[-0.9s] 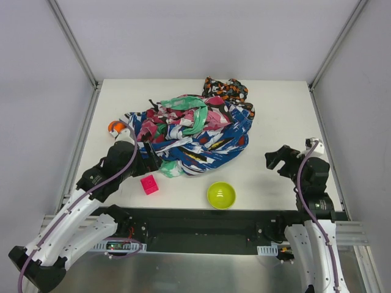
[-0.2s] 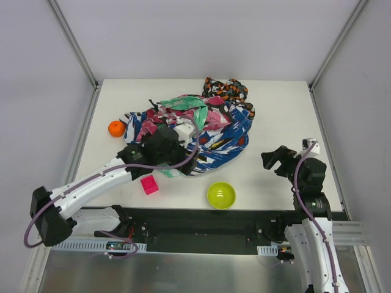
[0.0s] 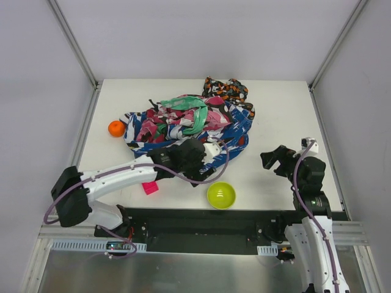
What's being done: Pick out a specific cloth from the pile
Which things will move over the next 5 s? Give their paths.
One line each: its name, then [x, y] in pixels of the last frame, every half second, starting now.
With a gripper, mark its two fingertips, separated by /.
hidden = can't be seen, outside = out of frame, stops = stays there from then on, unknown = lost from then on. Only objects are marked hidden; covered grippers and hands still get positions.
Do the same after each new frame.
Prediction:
light blue cloth: hidden hidden hidden hidden [197, 131] [193, 130] [185, 130] [182, 129] [182, 131] [198, 130] [270, 117]
blue and white patterned cloth: [195, 140] [194, 135] [192, 127] [189, 121] [183, 97] [182, 92] [182, 90] [182, 90] [183, 91] [181, 96] [185, 103]
green and white cloth: [185, 125] [187, 115] [187, 108] [186, 101] [186, 101] [186, 98] [193, 96] [193, 97] [187, 105] [187, 113] [197, 120]
pink patterned cloth: [185, 118] [184, 117] [184, 111] [182, 106] [198, 96] [199, 95] [196, 88] [193, 87] [190, 89] [187, 93] [191, 100]
black and orange patterned cloth: [229, 94] [229, 93] [230, 88] [233, 85] [241, 89] [242, 90] [242, 91] [243, 91] [243, 91] [242, 90] [240, 88]
left gripper: [197, 186]/[214, 170] [214, 171]/[206, 146] [214, 141]/[201, 138] [214, 131]/[199, 130] [199, 88]/[187, 90] [202, 75]/[190, 78] [192, 69]/[180, 71] [188, 68]/[176, 70] [185, 71]/[173, 72] [185, 85]/[173, 84] [189, 106]/[177, 103]
right gripper: [261, 154]/[265, 168] [258, 156]/[264, 170] [258, 156]/[264, 170] [258, 156]/[264, 171] [253, 156]/[261, 170] [215, 156]/[223, 165] [190, 134]/[198, 149] [188, 129]/[196, 142] [198, 121]/[204, 130] [227, 104]/[230, 110] [290, 65]/[289, 72]

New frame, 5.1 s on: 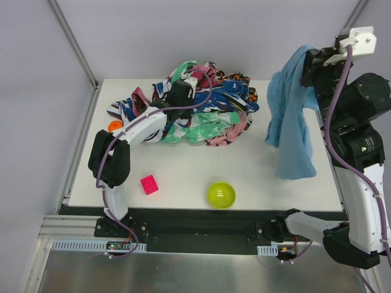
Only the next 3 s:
light blue cloth: [291, 113] [296, 121] [285, 134] [280, 146] [279, 152] stops
blue and white patterned cloth: [186, 104] [191, 110] stops
pink patterned cloth: [192, 103] [182, 92] stops
left gripper: [190, 111]/[178, 108] [205, 131]/[189, 129] [193, 142]/[178, 140] [179, 155]/[164, 153] [173, 162]/[168, 147] stops
right gripper: [307, 54]/[305, 62] [321, 65]/[318, 73] [318, 93]/[315, 100] [309, 121]/[307, 128] [283, 149]/[281, 155] [281, 147]/[284, 159] [287, 147]/[299, 160]

